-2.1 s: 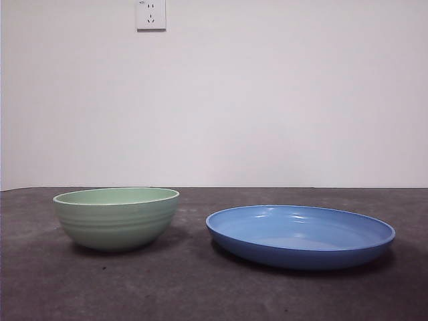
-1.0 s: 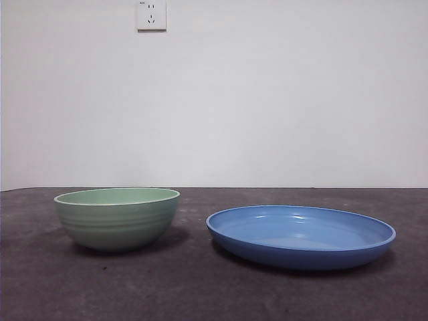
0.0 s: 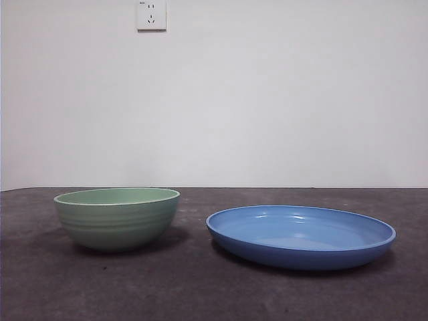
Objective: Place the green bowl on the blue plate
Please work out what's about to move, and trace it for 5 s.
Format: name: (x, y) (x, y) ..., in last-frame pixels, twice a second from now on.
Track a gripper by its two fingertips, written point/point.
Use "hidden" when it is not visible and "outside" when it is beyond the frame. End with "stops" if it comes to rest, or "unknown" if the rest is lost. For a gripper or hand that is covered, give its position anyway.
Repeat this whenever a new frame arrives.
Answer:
green bowl: (116, 219) (116, 219) (116, 219) (116, 219) (116, 219) (116, 219) (116, 219) (112, 218) (110, 206) (157, 150) (224, 131)
left gripper: outside outside outside (9, 136)/(77, 107) (25, 177)/(92, 153) (41, 204)/(91, 189) (53, 213)/(79, 209) (65, 213)/(72, 213) (61, 198)/(68, 197) (105, 145)/(112, 143) (171, 131)/(177, 129)

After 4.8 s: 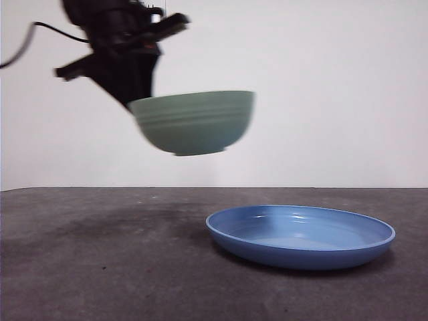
green bowl: (192, 122) (263, 143) (301, 198) (300, 210) (298, 217) stops
left gripper: (138, 121)/(145, 119) (209, 143)/(215, 141) (245, 187)/(251, 186) (243, 196)/(249, 195) (232, 187)/(268, 184) (194, 108)/(260, 95) outside outside outside outside outside

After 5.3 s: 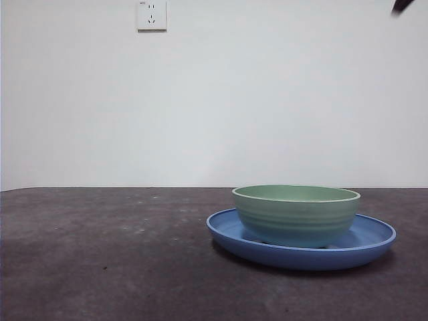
green bowl: (296, 217) (296, 217) (296, 217) (295, 217) (294, 213) (254, 192) (192, 185) (174, 211) stops
blue plate: (300, 237) (300, 237) (300, 237) (300, 237) (299, 233) (258, 212) (194, 204) (175, 230) stops
right gripper: (394, 14)/(427, 43) (357, 129)/(420, 161) (353, 199)/(393, 226) (354, 211)/(372, 223) (360, 220)/(369, 225) (326, 206)/(331, 208) (266, 198)/(272, 200) (250, 212)/(264, 217) (272, 126)/(321, 146) (320, 1)/(387, 39) outside

